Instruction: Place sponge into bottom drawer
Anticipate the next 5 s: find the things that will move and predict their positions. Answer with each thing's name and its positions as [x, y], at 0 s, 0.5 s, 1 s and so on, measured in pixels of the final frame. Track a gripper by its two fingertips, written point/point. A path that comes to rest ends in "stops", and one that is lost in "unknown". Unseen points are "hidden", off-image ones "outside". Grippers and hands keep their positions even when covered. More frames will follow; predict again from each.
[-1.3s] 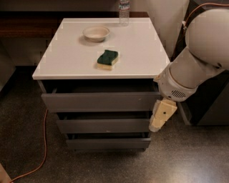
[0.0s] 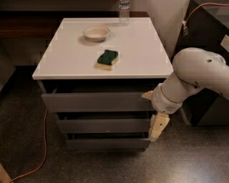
robot gripper with yellow fingers: [142, 96]/[152, 140] [143, 101]/[153, 144] [143, 106]/[152, 146] [141, 111]/[150, 149] [140, 115]/[148, 151] [140, 120]/[147, 154] [138, 123]/[145, 155] [134, 127]/[141, 158] [133, 131]/[139, 161] [131, 135]/[136, 165] [130, 137]/[134, 165]

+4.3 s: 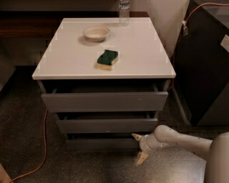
gray drawer: [108, 139] [108, 139] [108, 139] [108, 139] [108, 139] [108, 139] [108, 139] [108, 140] [108, 141] [108, 141] [108, 143]
robot gripper with yellow fingers: [132, 134]/[137, 165] [130, 136]/[135, 166] [129, 137]/[133, 165] [129, 134]/[132, 162] [129, 133]/[130, 160] [128, 134]/[128, 156] [127, 136]/[127, 149] [127, 138]/[127, 148] [127, 140]/[127, 148] [127, 141]/[127, 150] [127, 145]/[128, 154]

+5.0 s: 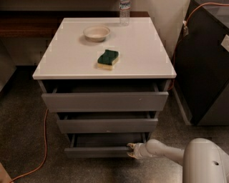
gray drawer: [108, 143] [108, 145] [108, 146] [108, 148] stops
robot gripper with yellow fingers: [127, 145]/[128, 154] [127, 147]/[128, 157] [128, 150]/[128, 160] [129, 153]/[128, 163] [130, 148]/[129, 172] [130, 145]/[129, 176] [127, 142]/[127, 174] [125, 139]/[124, 168] [123, 140]/[122, 159] [124, 141]/[123, 154] [124, 142]/[123, 149]

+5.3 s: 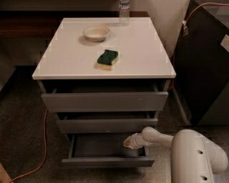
gray drawer: [108, 148] [108, 148] [108, 148] [108, 153] [108, 156] [108, 159] [108, 160] stops
robot gripper with yellow fingers: [124, 143]/[124, 145] [124, 147]/[124, 149] [124, 151]/[124, 153] [124, 157]/[124, 160] [125, 162]/[125, 165] [125, 167]/[125, 170] [125, 170]/[124, 173] [124, 172]/[124, 175] [123, 166]/[122, 177] [122, 148]/[118, 181] [121, 147]/[117, 180]

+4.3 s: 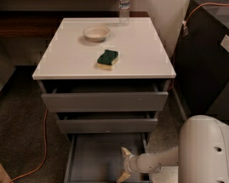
robot gripper with yellow fingers: [122, 148]/[118, 182] [121, 147]/[118, 181] [121, 142]/[114, 174] [122, 136]/[110, 166] [121, 133]/[108, 163] [122, 139]/[110, 170] [123, 145]/[112, 178] [122, 148]/[112, 182] [117, 138]/[108, 181] [116, 133]/[106, 177] [115, 127]/[102, 174]

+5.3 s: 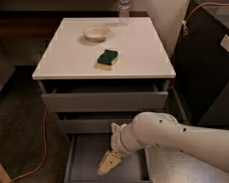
robot gripper with yellow fingers: [113, 124]/[100, 173] [112, 121]/[98, 172] [113, 119]/[97, 170] [116, 113]/[98, 161] [118, 105]/[98, 150] [118, 92]/[95, 133] [118, 81]/[93, 119] [119, 67]/[91, 100] [119, 58]/[92, 86] [118, 52]/[93, 76] [117, 50]/[93, 71]

